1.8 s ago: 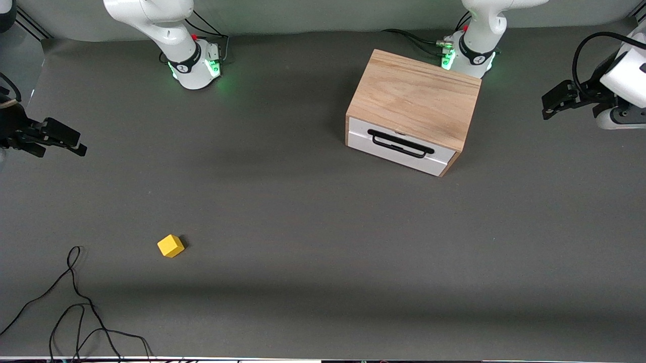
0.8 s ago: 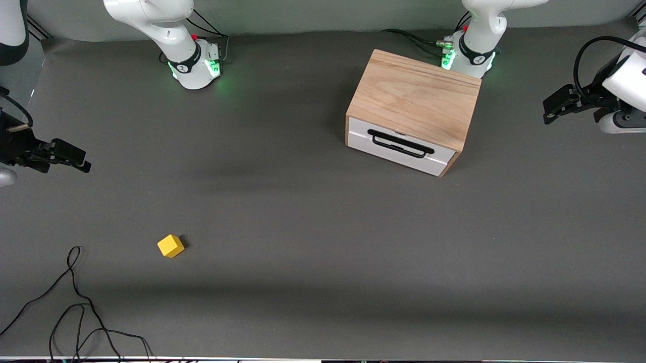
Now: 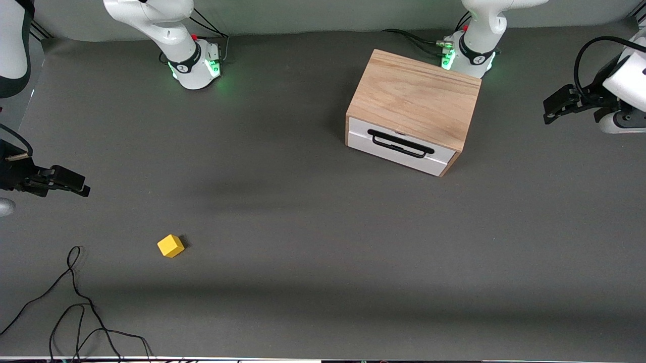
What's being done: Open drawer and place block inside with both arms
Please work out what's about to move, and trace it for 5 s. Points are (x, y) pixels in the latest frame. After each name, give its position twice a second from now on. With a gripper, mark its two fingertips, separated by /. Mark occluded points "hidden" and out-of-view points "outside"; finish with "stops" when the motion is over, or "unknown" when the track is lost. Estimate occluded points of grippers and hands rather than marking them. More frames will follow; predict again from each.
white-fronted wooden drawer: (408, 123) (408, 123) (408, 123) (408, 123) (408, 123) (408, 123) (408, 123) (407, 125) (406, 128) (405, 131) (404, 135)
robot's left gripper: (547, 120)/(595, 117) (540, 126)/(586, 124) (477, 137)/(517, 128) (430, 165)/(458, 143) (408, 173)/(427, 146) (399, 173)/(414, 146) (396, 167)/(407, 141) (394, 169)/(405, 144) (395, 165)/(402, 148) (397, 166)/(400, 160) (396, 170)/(397, 167)
robot's right gripper: (48, 193)/(87, 193) (52, 193)/(90, 193) (54, 193)/(92, 193) (54, 193)/(92, 193) (55, 193)/(93, 193) (63, 193)/(100, 192) (65, 192)/(102, 192) (64, 192)/(101, 191) stops

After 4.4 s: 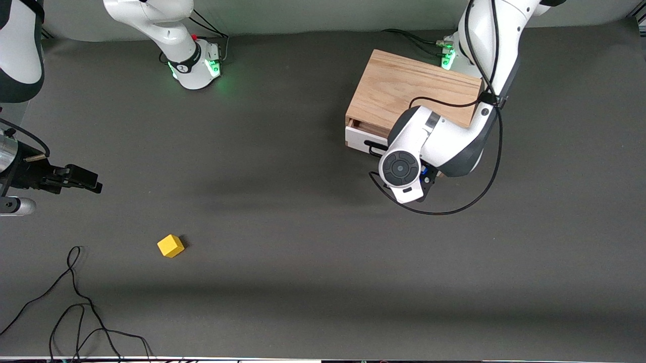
white-fronted wooden drawer: (406, 130) (404, 135) (402, 139) (400, 146) (394, 162) stops
robot's left gripper: (395, 169)/(400, 159) (396, 170)/(397, 166) (394, 174)/(396, 171) (391, 181)/(393, 177) (386, 192)/(389, 188) (380, 222)/(395, 200) (409, 201)/(433, 177) (466, 147)/(504, 129) (528, 127)/(575, 119) (528, 130)/(574, 125) (527, 130)/(573, 125)
robot's right gripper: (62, 190)/(99, 189) (61, 189)/(98, 188) (61, 189)/(98, 189) (61, 189)/(98, 189) (62, 190)/(99, 190) (62, 192)/(99, 192) (64, 201)/(101, 200) (99, 238)/(132, 237) (128, 251)/(159, 246) (142, 253)/(170, 239) (152, 252)/(178, 239)

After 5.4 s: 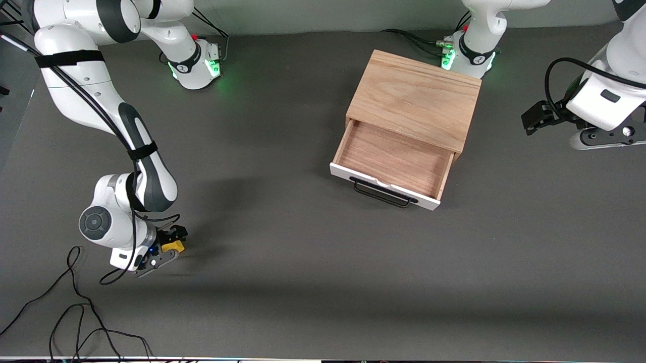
yellow block: (171, 246) (171, 246) (170, 248) (197, 235) (270, 200) (347, 174) (375, 151) stops
robot's left gripper: (530, 130)/(577, 125) (536, 140)/(584, 135) (551, 135)/(600, 129) (550, 134)/(598, 128) (541, 131)/(587, 128) (551, 132)/(596, 127) (550, 130)/(595, 127) (548, 130)/(593, 127) stops
robot's right gripper: (158, 252)/(182, 239) (162, 250)/(177, 242) (160, 250)/(177, 246) (183, 235)/(202, 234) (262, 195)/(281, 199) (344, 171)/(363, 174) (369, 149)/(387, 151) (366, 151)/(383, 154) (366, 149)/(385, 152) (363, 151)/(392, 155) (306, 173)/(339, 182)

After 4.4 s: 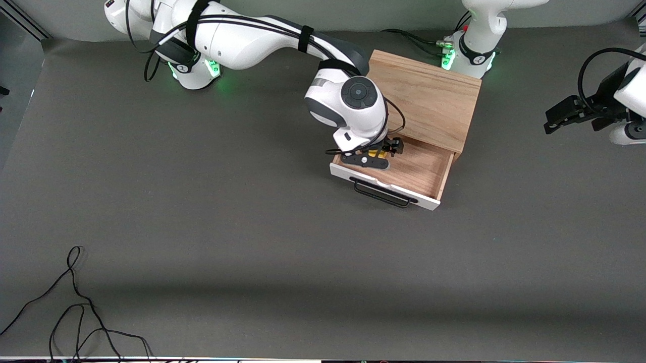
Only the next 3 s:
robot's right gripper: (363, 150)/(392, 154) (327, 169)/(360, 176) (207, 185)/(241, 196) (94, 188)/(128, 194) (88, 169)/(123, 174) (89, 169)/(125, 172) (92, 162)/(129, 161)

